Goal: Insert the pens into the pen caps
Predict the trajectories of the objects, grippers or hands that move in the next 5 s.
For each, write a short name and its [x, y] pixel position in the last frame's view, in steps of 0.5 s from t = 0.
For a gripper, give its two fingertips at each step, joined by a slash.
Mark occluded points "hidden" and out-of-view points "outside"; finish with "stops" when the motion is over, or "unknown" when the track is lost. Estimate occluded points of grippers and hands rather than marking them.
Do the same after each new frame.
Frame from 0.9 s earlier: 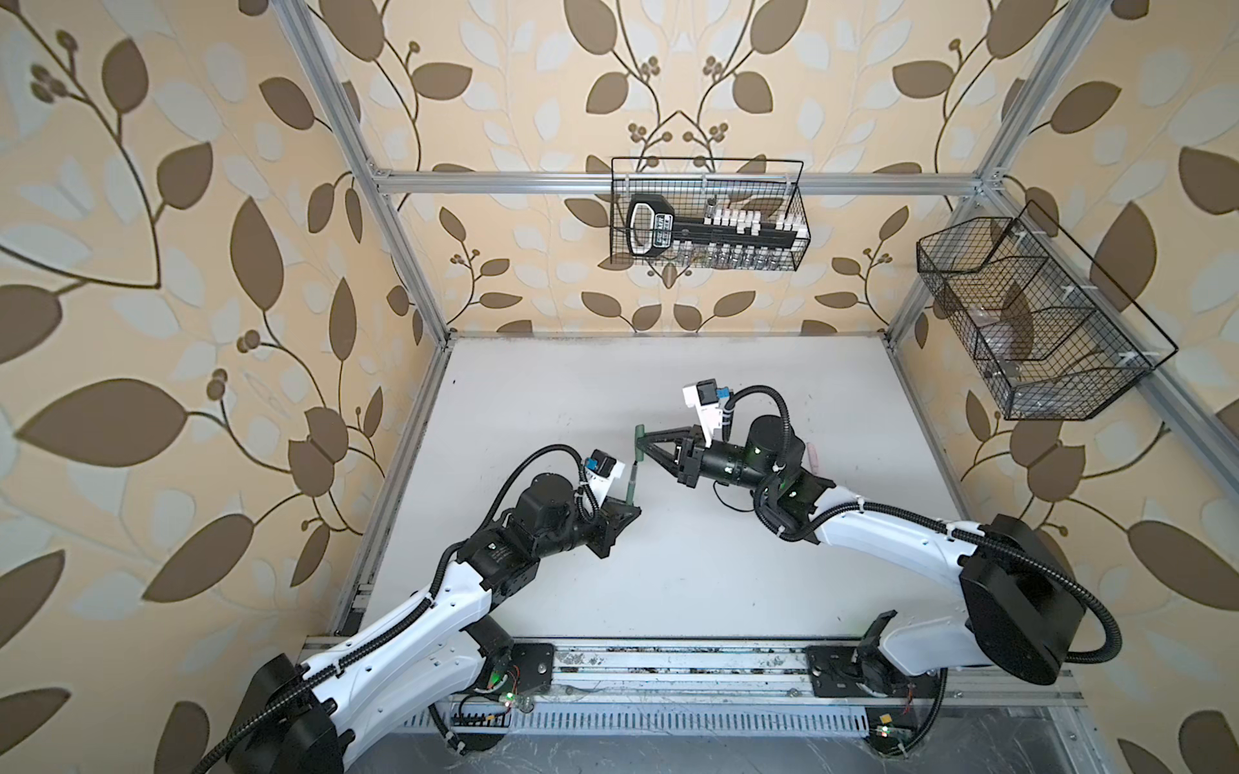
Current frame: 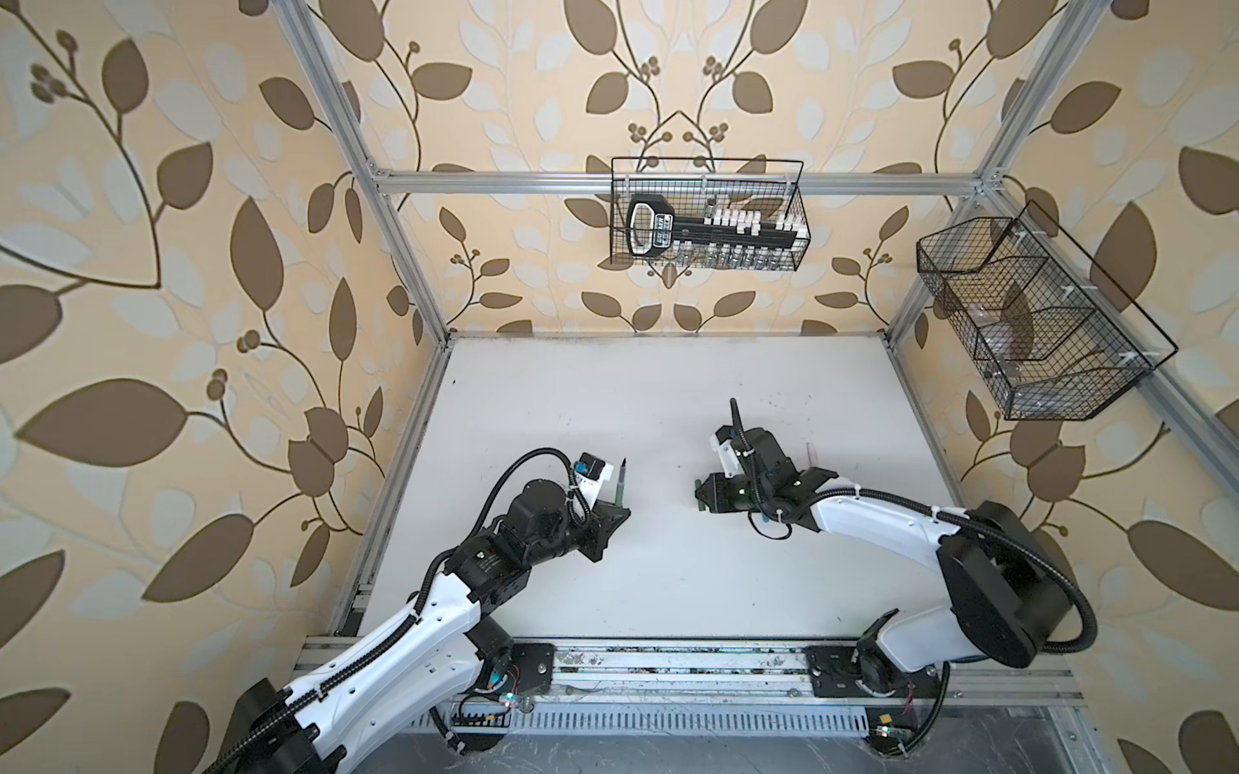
green pen: [619, 488] [620, 488] [621, 488] [625, 491] [639, 493] [652, 491] [652, 490] [652, 489] [652, 487] [653, 482] [654, 474]
green pen cap: [701, 501] [705, 507] [707, 507] [708, 504] [696, 476] [678, 442] [669, 440] [664, 452] stops
left gripper: [614, 505]/[627, 513] [614, 505]/[628, 513] [616, 505]/[629, 513] [618, 508]/[632, 517] [629, 509]/[643, 519] [641, 507]/[654, 516] [641, 505]/[654, 514] [641, 503]/[655, 513] [641, 502]/[656, 512] [641, 497]/[655, 507] [643, 490]/[658, 497]
right gripper: [699, 495]/[699, 484] [701, 509]/[704, 500] [698, 510]/[705, 504] [700, 508]/[708, 502] [694, 478]/[697, 470] [680, 440]/[680, 430] [671, 438]/[673, 428] [666, 447]/[668, 439] [665, 449]/[669, 441] [662, 460]/[666, 450] [662, 470]/[673, 453]

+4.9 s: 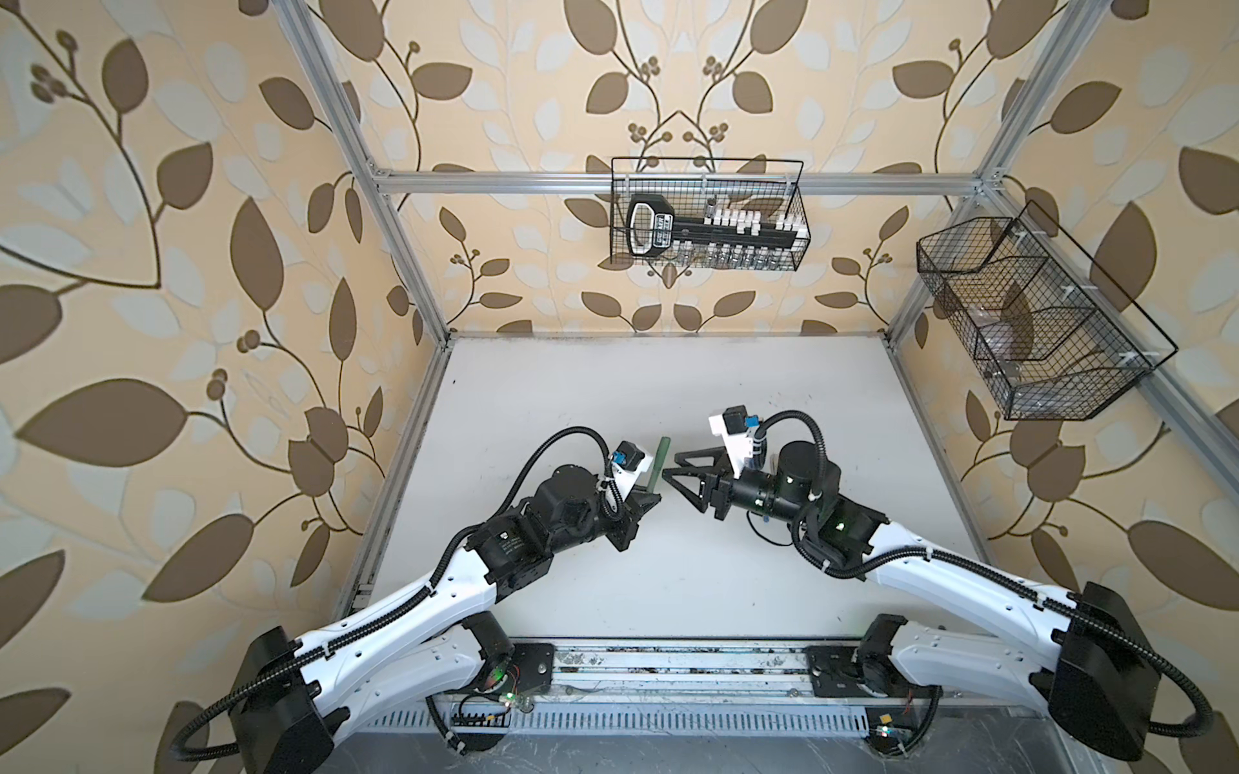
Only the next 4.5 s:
green pen: [654, 474] [654, 474] [654, 466] [654, 439] [656, 432] [680, 447] [710, 480] [727, 501] stops
green pen cap: [662, 453] [660, 454] [660, 449] [662, 423] [662, 416] [684, 427] [710, 455] [723, 476] stops
left gripper: [643, 490]/[658, 497] [643, 489]/[658, 497] [645, 482]/[658, 489] [643, 450]/[658, 458] [644, 445]/[660, 453] [628, 449]/[646, 451] [573, 456]/[600, 455] [508, 459]/[549, 457] [473, 476]/[530, 463] [457, 484]/[521, 464]
right gripper: [664, 474]/[676, 457] [652, 445]/[660, 432] [653, 443]/[657, 433] [658, 414]/[660, 406] [657, 405]/[659, 399] [678, 417]/[683, 411] [702, 446]/[711, 441] [727, 470]/[737, 462] [775, 478]/[778, 453] [802, 486]/[803, 451]

